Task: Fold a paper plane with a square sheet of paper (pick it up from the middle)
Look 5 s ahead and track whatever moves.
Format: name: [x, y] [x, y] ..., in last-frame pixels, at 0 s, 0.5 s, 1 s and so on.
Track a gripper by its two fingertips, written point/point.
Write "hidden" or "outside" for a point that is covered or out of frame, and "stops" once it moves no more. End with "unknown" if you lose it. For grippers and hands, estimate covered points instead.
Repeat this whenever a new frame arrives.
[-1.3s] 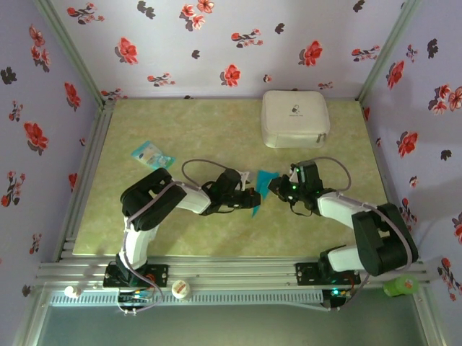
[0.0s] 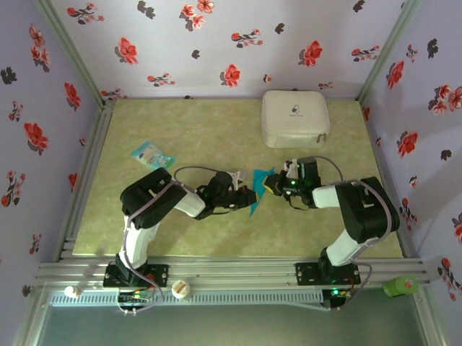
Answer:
robot's left gripper: [258, 198]/[258, 198] [258, 198]/[258, 198] [258, 198]/[258, 198] [257, 198]/[258, 198] [257, 201]/[258, 200] [255, 203]/[256, 203] [254, 205]/[257, 204] [252, 207]/[254, 207] [250, 208]/[254, 207] [249, 209]/[251, 208] [248, 209]/[250, 209]

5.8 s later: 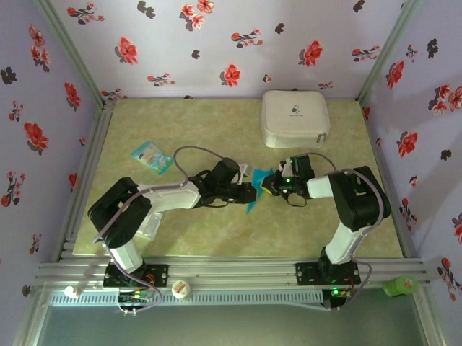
robot's left gripper: [257, 197]/[257, 197] [264, 201]/[264, 201] [259, 205]/[260, 205] [256, 207]/[256, 207] [255, 207]/[255, 207] [254, 207]/[254, 207] [253, 206]/[254, 206] [253, 206]/[253, 206] [252, 207]/[252, 207] [248, 205]/[249, 205] [257, 201]/[257, 201]
robot's right gripper: [262, 186]/[262, 186] [262, 186]/[262, 186] [262, 186]/[262, 186] [262, 186]/[262, 186] [262, 186]/[262, 186] [263, 180]/[264, 181] [257, 192]/[257, 192] stops

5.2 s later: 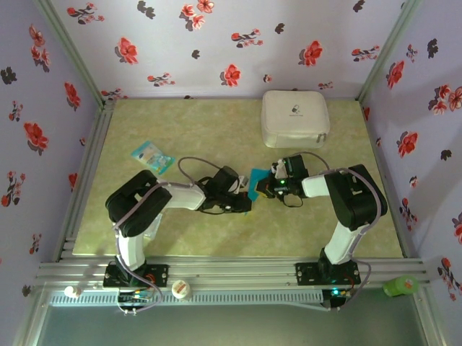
robot's left gripper: [252, 208]/[252, 208] [244, 214]/[244, 214] [256, 194]/[256, 194] [254, 198]/[254, 198] [253, 200]/[253, 200] stops
robot's right gripper: [256, 190]/[256, 190] [256, 190]/[257, 190] [257, 190]/[257, 190] [257, 189]/[257, 189] [257, 189]/[257, 189] [258, 181]/[258, 181] [258, 186]/[259, 186] [265, 180]/[266, 180] [279, 168]/[280, 169] [267, 171]/[267, 171] [263, 179]/[263, 179]

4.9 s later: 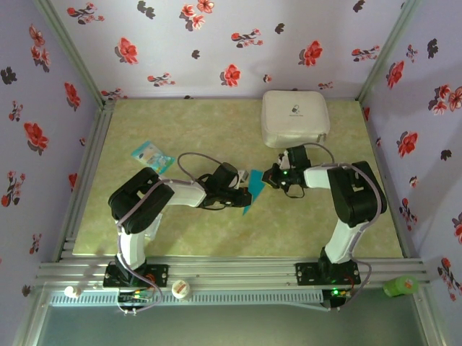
robot's left gripper: [251, 202]/[252, 202] [251, 202]/[251, 202] [251, 202]/[251, 202] [251, 203]/[251, 203] [249, 204]/[249, 204] [259, 200]/[260, 200] [250, 212]/[250, 212] [241, 218]/[241, 218] [236, 200]/[236, 200] [242, 192]/[243, 192] [243, 194]/[247, 193]
robot's right gripper: [263, 180]/[263, 180] [268, 176]/[268, 176] [277, 171]/[277, 171] [264, 175]/[265, 176] [263, 185]/[263, 185] [263, 185]/[263, 185] [263, 185]/[263, 185] [263, 185]/[263, 185] [263, 184]/[263, 185] [262, 181]/[263, 182] [268, 185]/[269, 186]

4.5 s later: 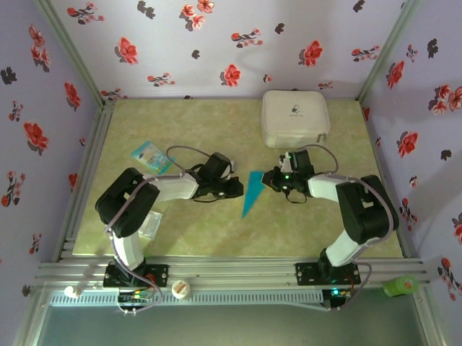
robot's left gripper: [242, 192]/[243, 192] [243, 194]/[247, 193] [244, 197]/[249, 196] [248, 197]/[252, 197] [253, 195]/[254, 195] [246, 193]/[246, 193] [244, 196]/[245, 196] [245, 196]/[245, 196] [244, 195]/[245, 195] [246, 193]/[246, 193] [245, 194]/[249, 194]
robot's right gripper: [262, 181]/[263, 182] [268, 185]/[269, 186] [268, 185]/[269, 186] [267, 185]/[269, 187] [267, 184]/[270, 186] [263, 180]/[269, 185] [255, 183]/[261, 188] [251, 183]/[259, 188] [253, 188]/[261, 193] [257, 191]/[260, 193] [259, 194]/[261, 194]

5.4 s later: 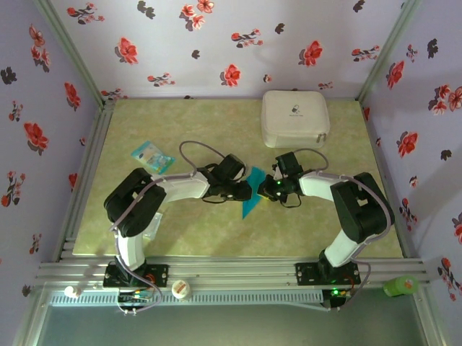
blue folded paper: [253, 191] [253, 191] [253, 190] [253, 191] [253, 191] [247, 191] [238, 190] [232, 191] [235, 190] stops
robot's left gripper: [246, 196]/[250, 196] [248, 193]/[254, 194] [247, 194]/[254, 194] [249, 196]/[253, 196] [250, 197]/[254, 197] [240, 195]/[241, 195] [228, 193]/[230, 193] [228, 195]/[230, 195] [229, 194]/[233, 194] [229, 193]/[235, 193] [228, 192]/[237, 192]
robot's right gripper: [259, 193]/[261, 194] [259, 193]/[260, 193] [259, 192]/[260, 193] [258, 191]/[260, 192] [258, 192]/[260, 193] [261, 184]/[265, 187] [266, 185]/[271, 189] [266, 186]/[271, 189] [266, 187]/[270, 190] [266, 186]/[272, 190] [271, 187]/[276, 191]

